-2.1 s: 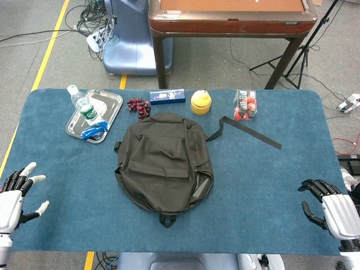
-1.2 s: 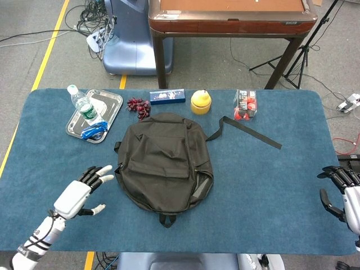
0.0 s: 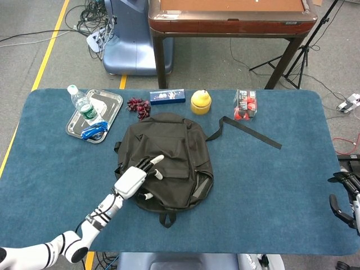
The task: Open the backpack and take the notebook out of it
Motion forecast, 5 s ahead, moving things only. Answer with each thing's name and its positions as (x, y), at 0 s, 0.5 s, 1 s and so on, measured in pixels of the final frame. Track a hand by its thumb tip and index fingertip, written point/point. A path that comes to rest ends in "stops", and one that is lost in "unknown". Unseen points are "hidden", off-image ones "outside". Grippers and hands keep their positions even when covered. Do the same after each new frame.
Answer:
left robot hand: (152, 195)/(161, 178) (152, 182)/(154, 176) (151, 168)/(150, 161) (152, 162)/(151, 155) (151, 160)/(150, 154) (149, 159)/(148, 153) (148, 159)/(147, 152) (147, 158)/(145, 150) (146, 157)/(144, 149) stops
right robot hand: (332, 195)/(328, 180) (330, 197)/(326, 182) (306, 200)/(300, 186) (273, 202)/(265, 190) (231, 200)/(223, 190) (200, 195)/(192, 186) (186, 185)/(177, 180) (185, 183)/(177, 179) (192, 180)/(187, 173) (188, 180)/(180, 173) (181, 179)/(170, 171)

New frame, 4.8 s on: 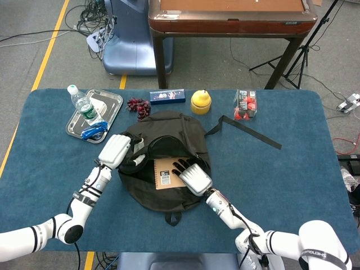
tan spiral notebook: (173, 168) (173, 168) (172, 168) (171, 167) (168, 164) (168, 163) (168, 163) (171, 169) (179, 174) (208, 165) (227, 149)
left robot hand: (145, 156)/(143, 147) (143, 156)/(142, 148) (143, 156)/(142, 148) (142, 156)/(141, 148) (142, 156)/(141, 149) (142, 156)/(141, 148) (139, 152)/(137, 142) (136, 149)/(134, 139) (132, 150)/(130, 139) (130, 161)/(132, 151) (127, 173)/(127, 149)
right robot hand: (183, 180)/(172, 172) (178, 178)/(168, 169) (175, 177)/(164, 167) (174, 177)/(165, 168) (174, 175)/(165, 167) (173, 174)/(167, 168) (174, 172)/(168, 166) (180, 176)/(174, 171) (194, 179)/(190, 174) (230, 173)/(228, 167) (240, 155)/(238, 149)

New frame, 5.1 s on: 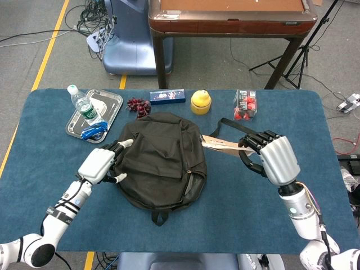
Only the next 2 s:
tan spiral notebook: (229, 146) (216, 146) (203, 150) (195, 167) (194, 171)
left robot hand: (126, 175)/(126, 147) (112, 170)/(108, 142) (103, 170)/(98, 140) (89, 172)/(81, 142) (61, 178)/(52, 149)
right robot hand: (241, 151)/(239, 145) (224, 148)/(219, 137) (208, 158)/(195, 135) (231, 165)/(222, 135) (276, 183)/(273, 169)

